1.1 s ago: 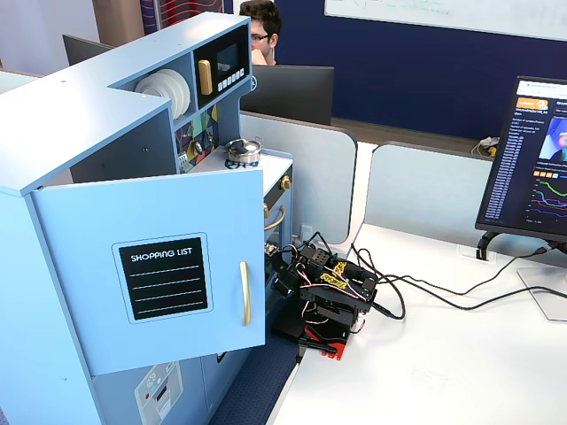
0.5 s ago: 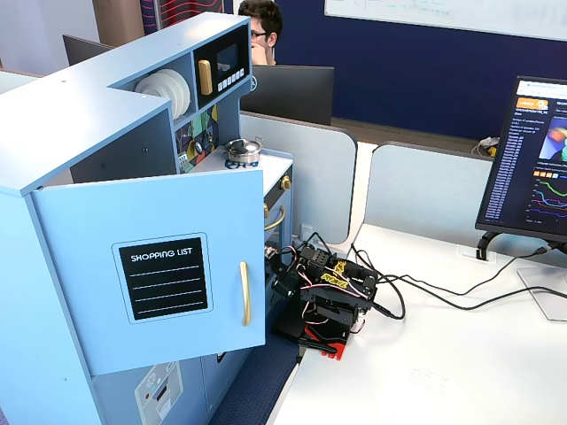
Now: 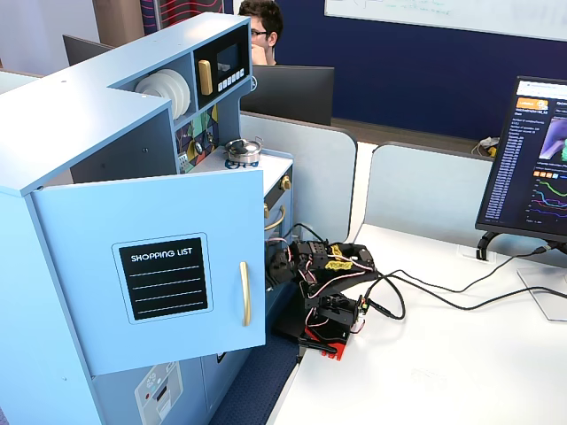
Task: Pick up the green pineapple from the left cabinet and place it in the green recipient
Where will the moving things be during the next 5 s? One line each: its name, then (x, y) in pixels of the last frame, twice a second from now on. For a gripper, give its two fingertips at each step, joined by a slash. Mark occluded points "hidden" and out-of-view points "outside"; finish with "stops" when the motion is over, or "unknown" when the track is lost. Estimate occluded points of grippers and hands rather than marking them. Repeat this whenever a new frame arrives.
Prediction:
green toy pineapple: hidden hidden hidden hidden hidden hidden hidden hidden hidden (208, 177) (191, 162)
black robot gripper: (229, 294)/(233, 300) (212, 267)/(212, 281) (200, 264)/(195, 284) (187, 266)/(180, 287) (173, 268)/(166, 288) (162, 271)/(157, 287) (156, 270)/(152, 282) (165, 252)/(161, 264) (204, 216)/(199, 227) (211, 176)/(205, 187) (194, 163)/(188, 173)

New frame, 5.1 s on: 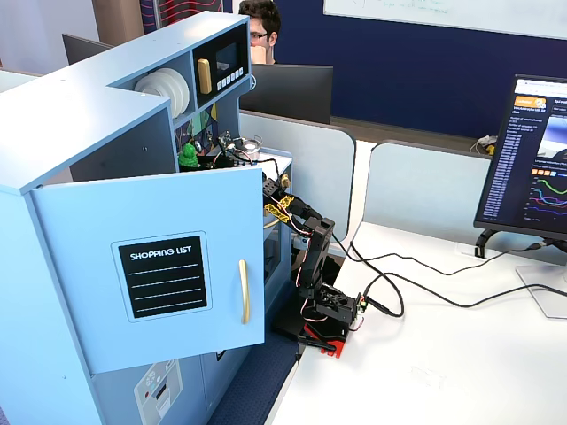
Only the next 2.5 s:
black robot gripper: (190, 160)/(184, 170) (206, 177)/(199, 190) (221, 208)/(215, 221) (236, 277)/(237, 286) (245, 296)/(248, 302) (245, 296)/(248, 302)

